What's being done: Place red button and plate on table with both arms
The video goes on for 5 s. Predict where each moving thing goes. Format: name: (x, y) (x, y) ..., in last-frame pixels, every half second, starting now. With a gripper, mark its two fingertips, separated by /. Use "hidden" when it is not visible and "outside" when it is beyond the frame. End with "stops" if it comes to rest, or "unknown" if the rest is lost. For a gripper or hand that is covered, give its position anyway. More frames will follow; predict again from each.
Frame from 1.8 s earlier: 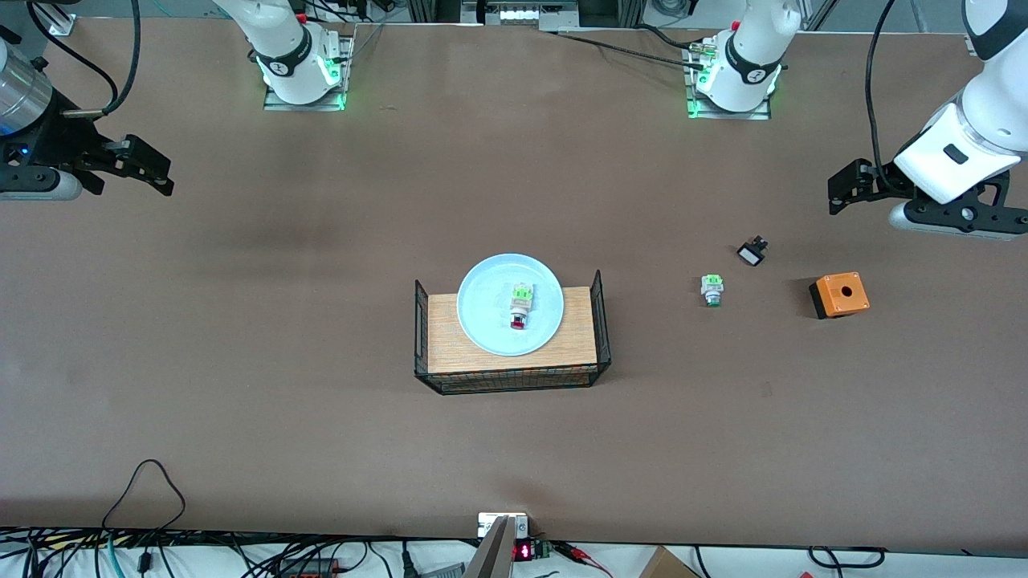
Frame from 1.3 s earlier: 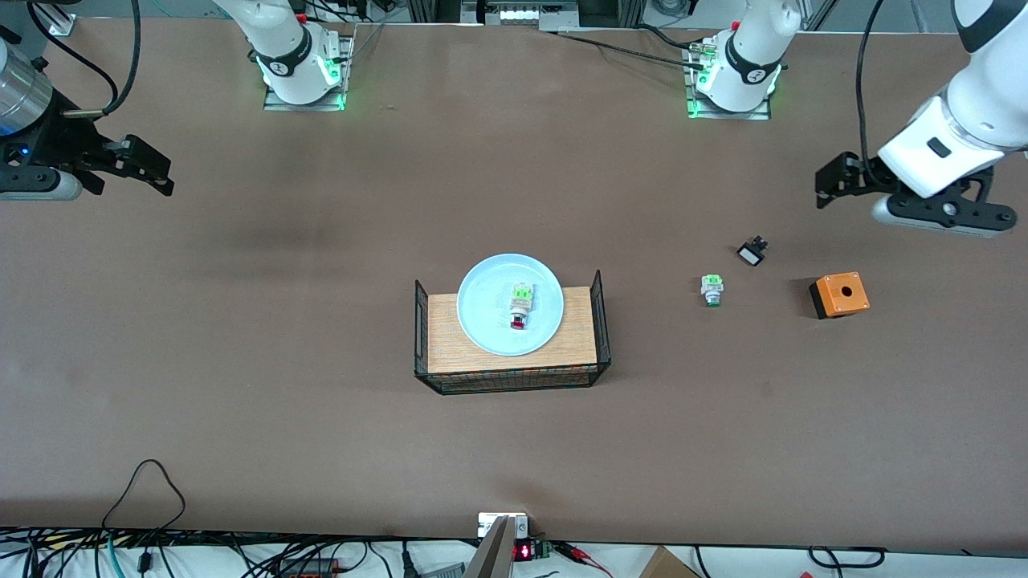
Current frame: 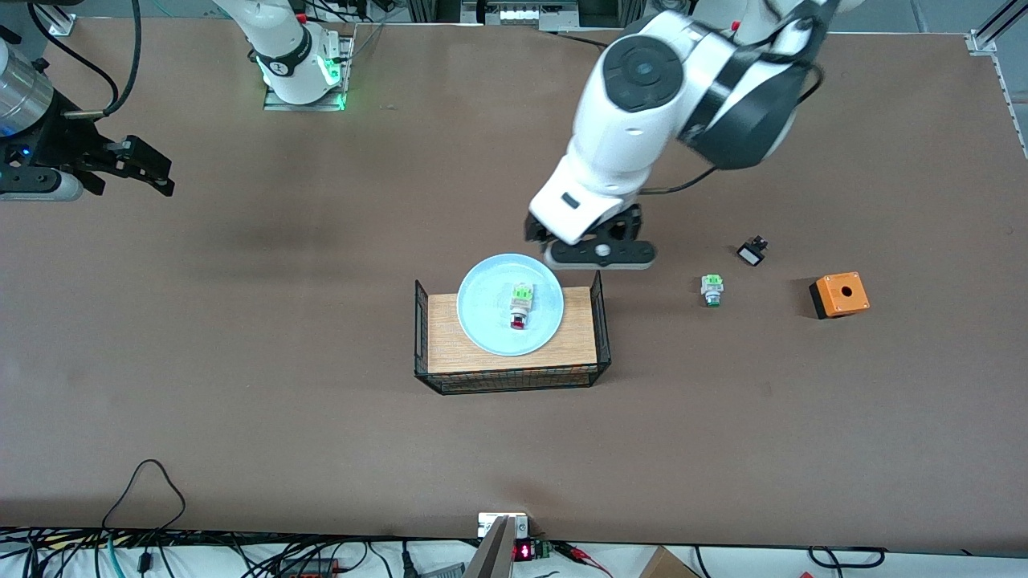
red button with white-green body: (520, 305) (520, 305) (520, 305) (520, 305) hidden hidden hidden hidden hidden (776, 335) (776, 334)
robot's left gripper: (545, 246)/(603, 246) (500, 292)/(553, 294) (485, 298)/(534, 300) (500, 305)/(530, 305) (515, 298)/(537, 298) (594, 270)/(619, 269) (721, 309)/(746, 314) (783, 335)/(805, 343) (772, 341)/(791, 347) (761, 333)/(789, 342) (772, 315)/(818, 330)
robot's right gripper: (105, 189)/(169, 191) (107, 191)/(170, 193) (109, 200)/(170, 202) (117, 203)/(178, 204) (152, 207)/(214, 193) (240, 197)/(298, 170) (341, 219)/(385, 181) (440, 259)/(469, 218) (491, 281)/(508, 242) (502, 284)/(515, 250) (513, 270)/(515, 266)

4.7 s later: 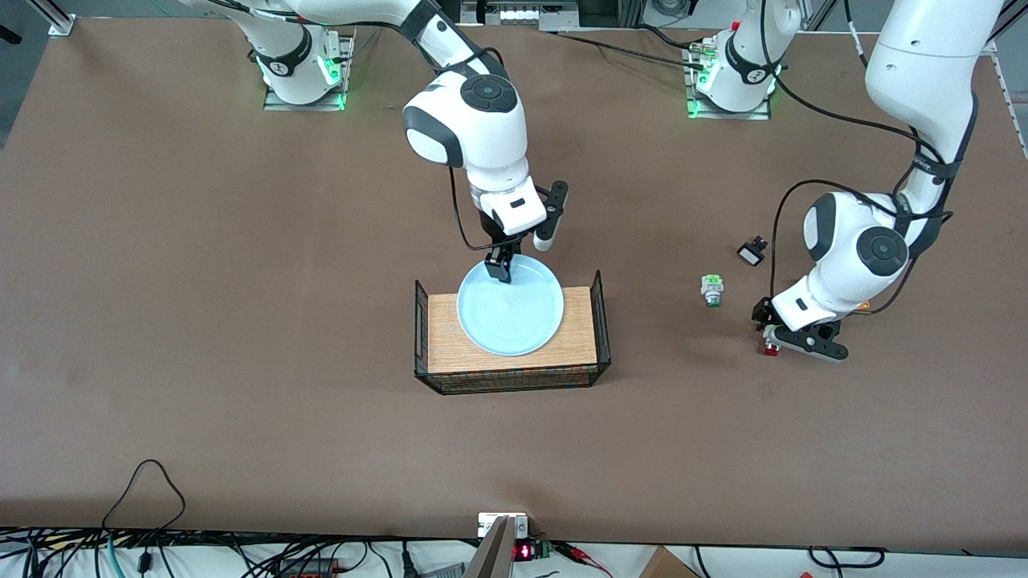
light blue plate: (509, 303) (502, 309) (487, 296) (384, 281) (252, 305) (245, 303) (273, 299) stops
robot's left gripper: (760, 328)/(797, 340) (775, 310)/(824, 324) (813, 274)/(874, 287) (825, 222)/(889, 234) (819, 214)/(882, 225) (830, 216)/(895, 226) (836, 222)/(900, 232) stops
robot's right gripper: (505, 282)/(514, 257) (515, 268)/(515, 268) (517, 260)/(517, 259) (430, 223)/(431, 223) (279, 284)/(280, 283) (295, 289)/(296, 289) (318, 294)/(318, 294) (321, 296)/(324, 296) (278, 302)/(309, 304) (223, 298)/(271, 297) (155, 246)/(209, 242)

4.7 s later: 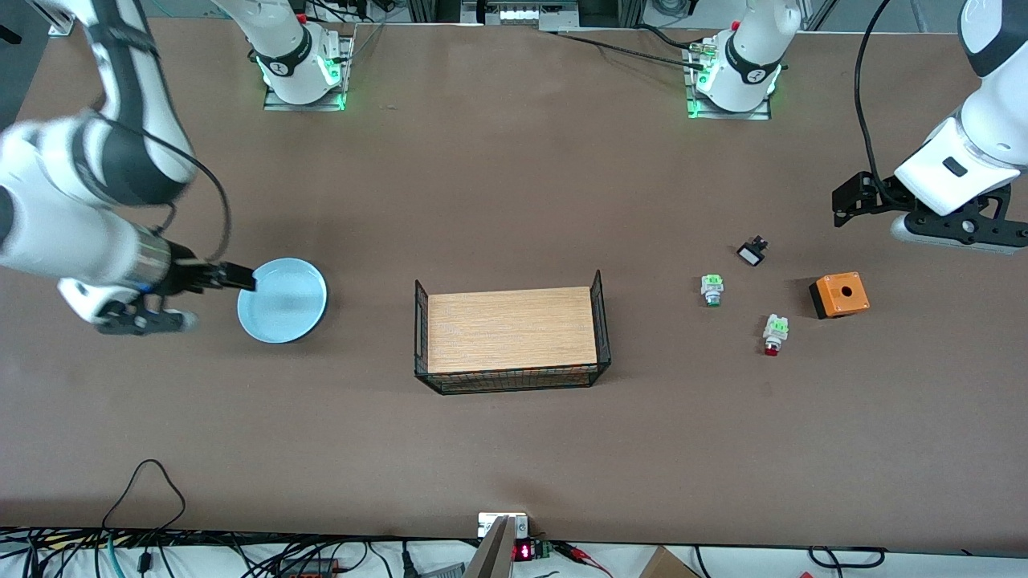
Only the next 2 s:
robot's right gripper: (204, 287)/(252, 285) (140, 222)/(197, 219) (137, 186)/(195, 184) (122, 186)/(182, 186) (118, 185)/(181, 186)

